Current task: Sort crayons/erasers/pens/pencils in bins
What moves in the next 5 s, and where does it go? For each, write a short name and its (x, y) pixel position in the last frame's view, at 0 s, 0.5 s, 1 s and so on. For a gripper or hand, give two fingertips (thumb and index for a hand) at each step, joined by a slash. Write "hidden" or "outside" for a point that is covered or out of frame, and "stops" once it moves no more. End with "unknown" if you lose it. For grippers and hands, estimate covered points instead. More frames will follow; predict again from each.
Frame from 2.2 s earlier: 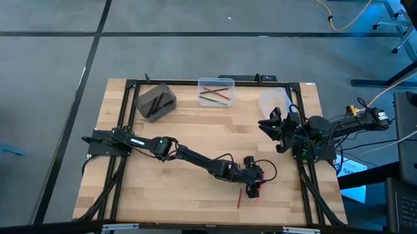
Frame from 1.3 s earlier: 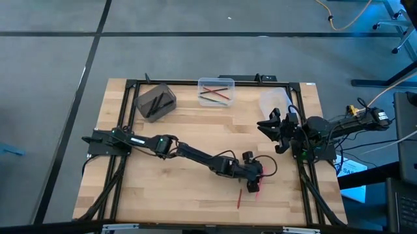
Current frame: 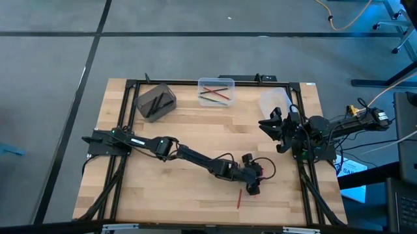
pink pencil: (259, 183) hidden hidden (250, 175) (249, 175) (250, 176) (253, 174) (255, 163) (252, 147) (244, 131) (235, 115)
gray crayon: hidden hidden hidden hidden hidden hidden hidden (232, 167) (227, 169) (224, 170) (223, 171)
dark blue crayon: hidden (238, 174) hidden hidden hidden (238, 174) (237, 174) (231, 175) (224, 175) (220, 176) (220, 176)
robot's left gripper: (263, 170)/(265, 178) (259, 164)/(260, 171) (255, 164)/(256, 171) (252, 171)/(248, 178) (253, 174)/(247, 179) (252, 171)/(248, 175) (250, 170)/(250, 171) (253, 162)/(253, 162) (249, 145)/(249, 145) (239, 129)/(239, 129) (233, 113)/(233, 113)
robot's right gripper: (260, 126)/(259, 122) (259, 127)/(258, 123) (259, 127)/(258, 123) (258, 127)/(258, 124) (258, 128)/(257, 124) (258, 128)/(257, 124) (258, 129)/(257, 125) (258, 129)/(257, 125) (263, 133)/(262, 128) (265, 137)/(264, 133) (265, 139)/(264, 135)

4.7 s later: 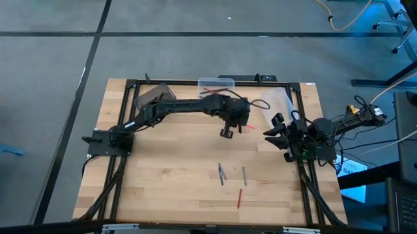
pink pencil: (240, 124) (232, 109) (223, 95) (220, 90) (219, 91) stops
human hand: outside outside (194, 224)/(184, 222) (192, 220)/(182, 219) (191, 215)/(180, 217) (192, 216)/(181, 221) outside outside outside outside outside
robot's left gripper: (237, 123)/(237, 123) (228, 106)/(228, 106) (216, 92)/(216, 92) (215, 90)/(215, 90) (215, 87)/(215, 89) (218, 85)/(218, 90) (228, 107)/(226, 113) (228, 115)/(226, 121) (222, 142)/(220, 148) (231, 172)/(227, 176) (229, 185)/(225, 189)

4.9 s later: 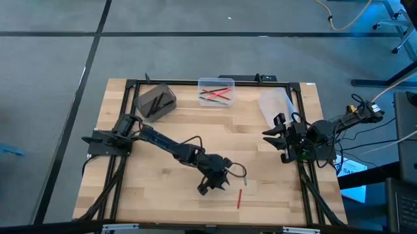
gray crayon: hidden hidden (223, 171) (223, 171) (223, 171) (223, 171) (223, 171) (223, 171) (222, 172) (228, 160) (235, 147)
robot's left gripper: (229, 185)/(225, 189) (228, 184)/(224, 188) (226, 176)/(222, 180) (221, 178)/(218, 182) (223, 179)/(219, 184) (226, 188)/(223, 192) (230, 174)/(227, 178) (226, 172)/(224, 175) (225, 172)/(223, 175) (228, 169)/(228, 169) (242, 148)/(242, 148)
robot's right gripper: (264, 138)/(263, 133) (264, 138)/(263, 133) (264, 138)/(263, 134) (264, 138)/(263, 133) (264, 138)/(263, 133) (264, 138)/(263, 133) (263, 138)/(262, 134) (261, 139)/(260, 134) (258, 138)/(257, 134) (258, 135)/(258, 131) (255, 129)/(257, 125)

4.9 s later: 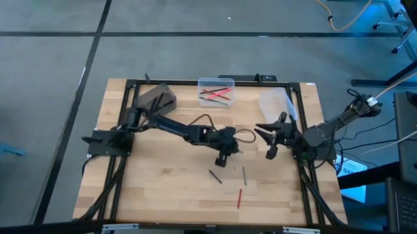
gray crayon: (235, 149) (235, 141) (235, 133) (236, 125) (231, 126) (228, 127) (228, 127) hidden hidden hidden hidden
robot's left gripper: (238, 151)/(238, 151) (247, 141)/(247, 142) (242, 135)/(242, 135) (240, 128)/(240, 128) (232, 127)/(232, 128) (232, 129)/(231, 130) (232, 129)/(231, 130) (234, 129)/(233, 133) (233, 133)/(233, 138) (231, 140)/(230, 145) (230, 146)/(229, 151)
robot's right gripper: (254, 129)/(256, 125) (257, 130)/(259, 126) (254, 131)/(256, 127) (248, 137)/(249, 132) (236, 133)/(239, 124) (233, 131)/(234, 125) (231, 130)/(231, 126) (233, 124)/(233, 123) (259, 100)/(259, 99) (272, 102)/(273, 102) (273, 106)/(274, 105)

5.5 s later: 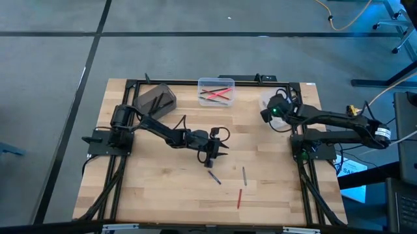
robot's left gripper: (229, 149)/(228, 154) (227, 158)/(225, 164) (224, 165)/(222, 171) (221, 161)/(219, 168) (211, 166)/(208, 174) (216, 172)/(212, 179) (218, 176)/(214, 183) (216, 178)/(212, 185) (216, 177)/(212, 184) stops
robot's right gripper: (273, 105)/(277, 103) (259, 104)/(265, 100) (248, 118)/(251, 112) (240, 136)/(241, 129) (235, 145)/(235, 138) (233, 157)/(233, 149) stops

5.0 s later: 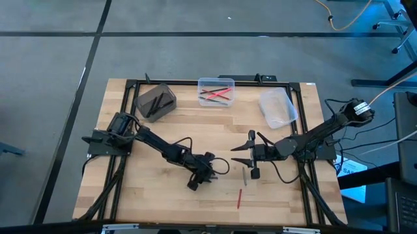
dark blue crayon: (211, 175) (210, 172) (210, 172) (212, 168) (214, 164) (216, 160) (218, 160) (219, 158) (216, 154) (221, 143) (223, 136)
robot's left gripper: (215, 175)/(211, 181) (215, 173)/(211, 179) (212, 169)/(210, 174) (212, 167)/(212, 168) (214, 162)/(214, 163) (217, 161)/(217, 161) (220, 161)/(219, 161) (220, 158)/(220, 158) (218, 155)/(218, 155) (222, 142)/(222, 142) (228, 137)/(228, 138)
robot's right gripper: (231, 159)/(231, 151) (232, 160)/(231, 152) (232, 162)/(232, 154) (232, 161)/(232, 153) (233, 157)/(233, 149) (234, 157)/(233, 149) (234, 157)/(233, 149) (240, 154)/(239, 146) (237, 157)/(236, 148) (237, 156)/(236, 147) (232, 144)/(232, 136)

